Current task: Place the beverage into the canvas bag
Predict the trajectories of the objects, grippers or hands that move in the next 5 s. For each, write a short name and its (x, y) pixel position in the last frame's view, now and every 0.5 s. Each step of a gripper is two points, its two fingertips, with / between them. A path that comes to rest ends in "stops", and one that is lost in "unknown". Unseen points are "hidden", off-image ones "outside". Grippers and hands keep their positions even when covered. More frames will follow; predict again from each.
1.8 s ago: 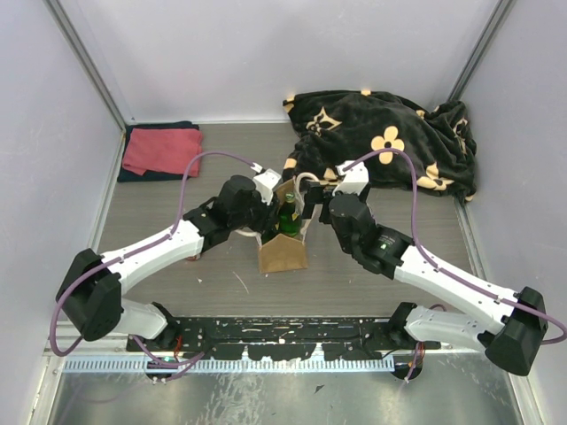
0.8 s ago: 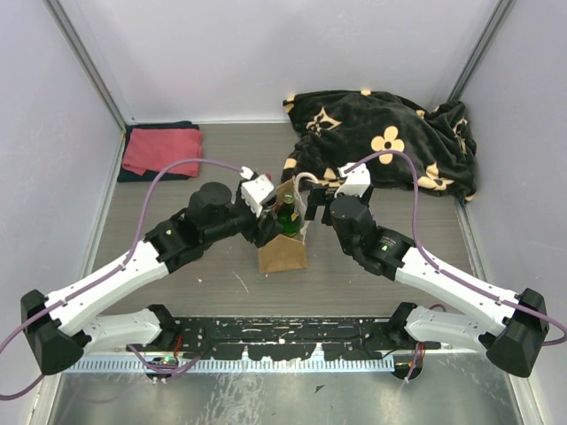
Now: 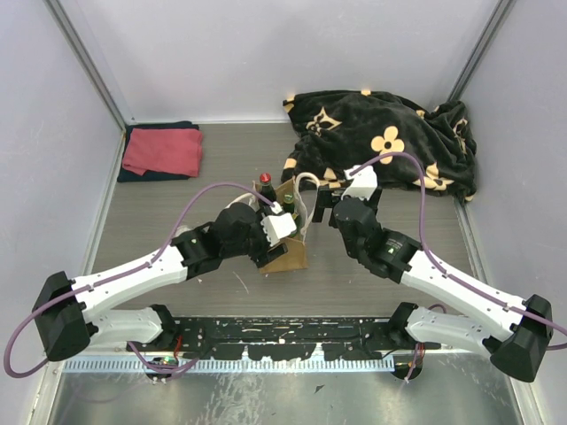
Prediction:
purple soda can: hidden (357, 224) (357, 224) (357, 224) (357, 224) (357, 224) (358, 219) (351, 177) (331, 147) (289, 162) (291, 190)
robot's left gripper: (272, 228)/(282, 251) (275, 245)/(281, 268) (274, 257)/(278, 279) (273, 257)/(277, 280) (272, 259)/(275, 282) (270, 260)/(273, 283) (271, 241)/(278, 267) (254, 194)/(272, 214) (206, 176)/(230, 182) (189, 175)/(212, 177) (190, 176)/(213, 178)
robot's right gripper: (319, 199)/(354, 199) (333, 188)/(367, 192) (345, 192)/(377, 198) (346, 207)/(377, 211) (345, 215)/(374, 219) (349, 215)/(372, 218) (351, 211)/(374, 214) (351, 176)/(375, 180) (335, 137)/(361, 139) (288, 161)/(314, 155) (291, 188)/(316, 181)

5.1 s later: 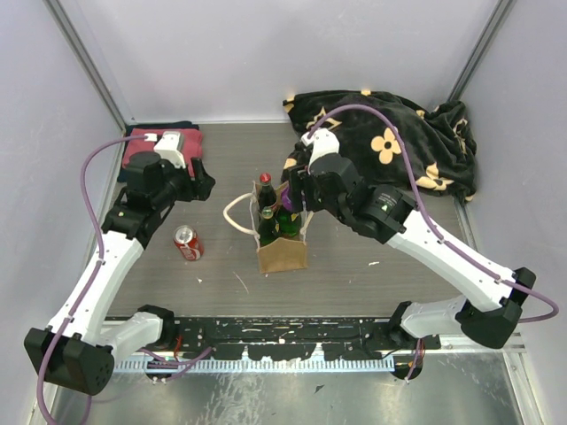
purple soda can: (292, 197) (292, 210) (292, 218) (290, 224) (291, 229) hidden hidden hidden hidden hidden (291, 243)
robot's left gripper: (190, 177)/(213, 179) (191, 180)/(214, 182) (192, 184)/(214, 186) (192, 187)/(214, 189) (191, 190)/(214, 194) (189, 194)/(211, 197) (188, 193)/(210, 197) (187, 194)/(210, 198) (186, 195)/(209, 199) (186, 196)/(209, 200) (182, 212)/(205, 218)
robot's right gripper: (291, 193)/(316, 185) (290, 211)/(315, 202) (290, 214)/(314, 206) (285, 218)/(309, 209) (281, 224)/(304, 214) (281, 232)/(303, 221) (282, 238)/(303, 228) (281, 242)/(302, 233) (281, 242)/(302, 233) (276, 238)/(302, 228) (277, 232)/(305, 221)

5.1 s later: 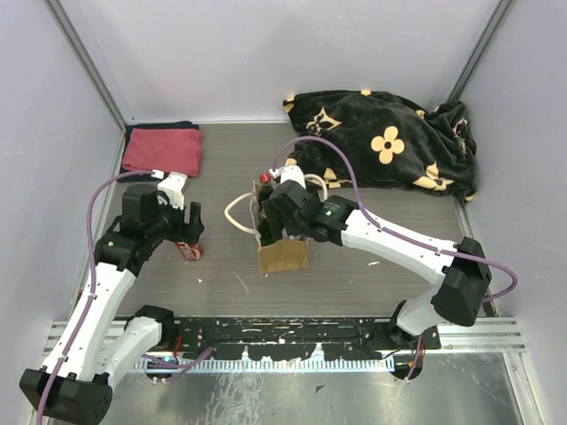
red cola can: (188, 243) (188, 243) (188, 243) (188, 243) (188, 245) (188, 206) (206, 177) (244, 196) (268, 210) (278, 225) (274, 235)
robot's left gripper: (177, 219)/(203, 226) (170, 227)/(197, 240) (174, 229)/(200, 242) (177, 234)/(195, 244) (176, 235)/(193, 245) (168, 195)/(188, 206) (181, 167)/(202, 176) (223, 184)/(240, 196) (251, 194)/(267, 208) (263, 207)/(277, 222) (260, 216)/(273, 232)
robot's right gripper: (277, 228)/(306, 216) (281, 216)/(314, 204) (290, 214)/(323, 203) (294, 218)/(328, 206) (296, 221)/(329, 210) (305, 240)/(338, 231) (302, 238)/(335, 230) (302, 246)/(335, 239) (304, 248)/(336, 242) stops

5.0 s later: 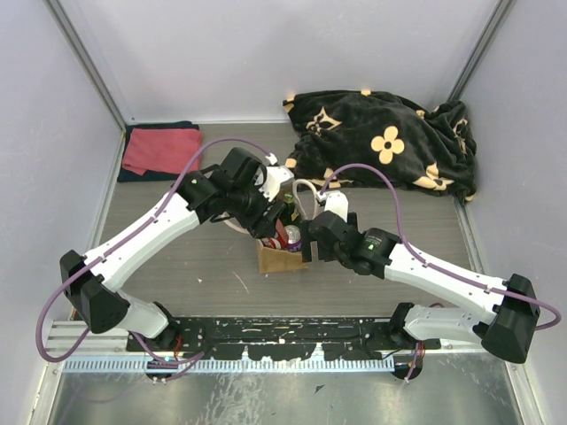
red cola can: (274, 236) (272, 237) (270, 237) (270, 239) (272, 242) (271, 244) (268, 245) (267, 246) (267, 247) hidden hidden
robot's left gripper: (259, 217)/(272, 232) (255, 219)/(267, 236) (249, 222)/(260, 240) (249, 223)/(258, 242) (253, 227)/(262, 246) (256, 230)/(265, 249) (261, 233)/(271, 251) (260, 237)/(271, 254) (261, 237)/(273, 255) (261, 236)/(277, 261) (263, 234)/(279, 259)
robot's right gripper: (305, 249)/(338, 243) (305, 248)/(337, 242) (304, 247)/(336, 240) (302, 245)/(334, 237) (299, 240)/(332, 232) (313, 229)/(346, 225) (330, 225)/(364, 223) stops

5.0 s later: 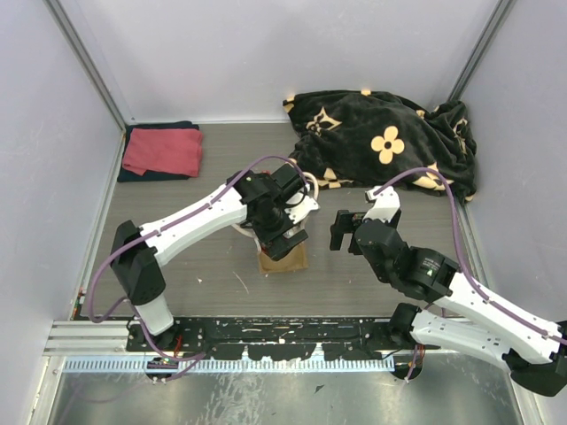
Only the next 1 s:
robot's left gripper: (263, 234)/(279, 259) (265, 232)/(280, 257) (272, 234)/(278, 243)

